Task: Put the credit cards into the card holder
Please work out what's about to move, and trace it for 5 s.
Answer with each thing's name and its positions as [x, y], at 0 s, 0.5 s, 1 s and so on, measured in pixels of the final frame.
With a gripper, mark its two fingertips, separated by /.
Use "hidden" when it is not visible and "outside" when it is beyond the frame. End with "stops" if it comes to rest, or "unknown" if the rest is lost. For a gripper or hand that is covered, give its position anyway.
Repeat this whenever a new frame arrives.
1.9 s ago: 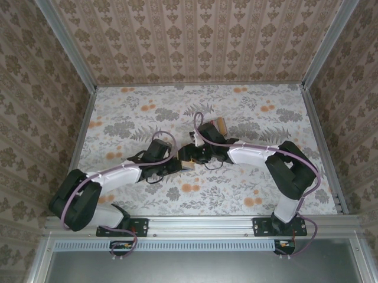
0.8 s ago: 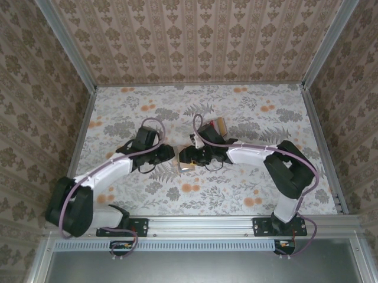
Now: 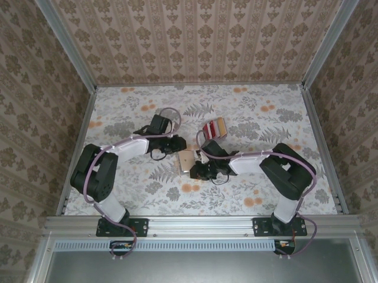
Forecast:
beige card holder wallet: [187, 161] [178, 154] [179, 154] [178, 153] [178, 155] [178, 156] [178, 154] [178, 152] [177, 151] [176, 151] [179, 154]
robot's left gripper: [182, 148]/[186, 147] [172, 162]/[176, 161] [171, 156]/[175, 155] [176, 137]/[180, 136] [176, 146]/[180, 145] [168, 153]/[172, 152] [170, 160]/[174, 159] stops
robot's right gripper: [190, 177]/[192, 177] [186, 153]/[188, 154] [186, 156]/[191, 156] [185, 170]/[190, 169] [177, 172]/[181, 173] [185, 159]/[190, 160] [187, 159]/[193, 159] [184, 157]/[190, 155] [184, 157]/[190, 155] [187, 154]/[187, 154] [192, 159]/[193, 159]

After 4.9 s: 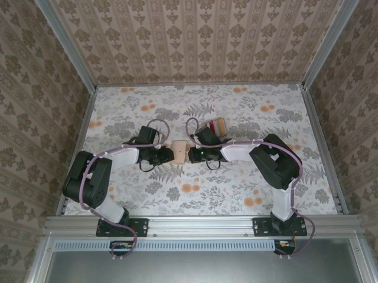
beige card holder wallet: [178, 152] [183, 160] [186, 163] [188, 163] [189, 162] [190, 162] [190, 162] [190, 163] [191, 162] [189, 161] [187, 160]
robot's left gripper: [169, 160]/[173, 158] [167, 170]/[170, 169] [178, 159]/[182, 158] [184, 168]/[188, 167] [185, 167]/[188, 166] [185, 167]/[188, 166] [185, 167]/[188, 166] [186, 167]/[189, 166] [186, 167]/[189, 166] [183, 166]/[186, 165] [180, 163]/[183, 162]
robot's right gripper: [190, 157]/[191, 156] [197, 167]/[198, 167] [196, 166]/[197, 167] [198, 166]/[198, 166] [202, 162]/[206, 163] [197, 163]/[203, 163] [197, 162]/[200, 162] [203, 164]/[203, 164] [200, 162]/[200, 162] [198, 161]/[198, 161] [196, 159]/[196, 159]

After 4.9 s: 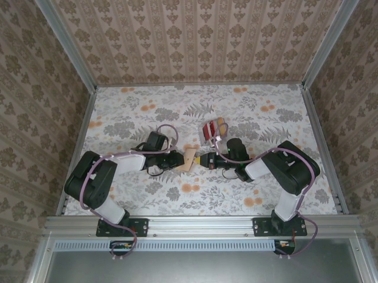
beige card holder wallet: [187, 160] [187, 159] [187, 160] [191, 162] [190, 164] [191, 165] [194, 168] stops
robot's left gripper: [181, 164]/[183, 163] [180, 162]/[182, 161] [180, 163]/[183, 162] [184, 165]/[187, 164] [175, 153]/[179, 151] [178, 167]/[182, 166] [186, 176]/[189, 176] [174, 167]/[179, 166] [178, 163]/[183, 162] stops
robot's right gripper: [196, 160]/[196, 160] [194, 157]/[194, 157] [191, 160]/[193, 160] [197, 162]/[201, 162] [204, 162]/[208, 162] [200, 161]/[200, 161] [195, 156]/[195, 157] [197, 148]/[202, 147] [197, 161]/[202, 157] [197, 165]/[202, 161] [194, 164]/[199, 160]

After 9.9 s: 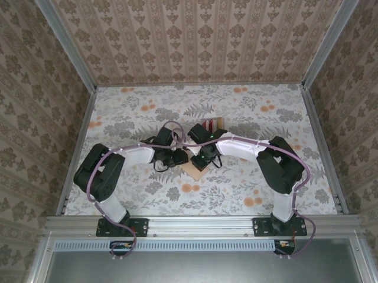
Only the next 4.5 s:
robot's left gripper: [182, 163]/[186, 162] [182, 163]/[187, 162] [181, 163]/[186, 161] [167, 148]/[174, 146] [125, 149]/[146, 143] [101, 156]/[123, 149] [95, 155]/[115, 145] [100, 146]/[120, 139] [108, 140]/[128, 136] [110, 134]/[131, 132]
robot's right gripper: [197, 166]/[197, 165] [197, 167]/[197, 166] [196, 167]/[197, 165] [194, 159]/[200, 154] [227, 137]/[247, 132] [266, 135]/[288, 142] [265, 130]/[286, 135] [256, 130]/[277, 132] [255, 129]/[276, 130] [255, 128]/[276, 130]

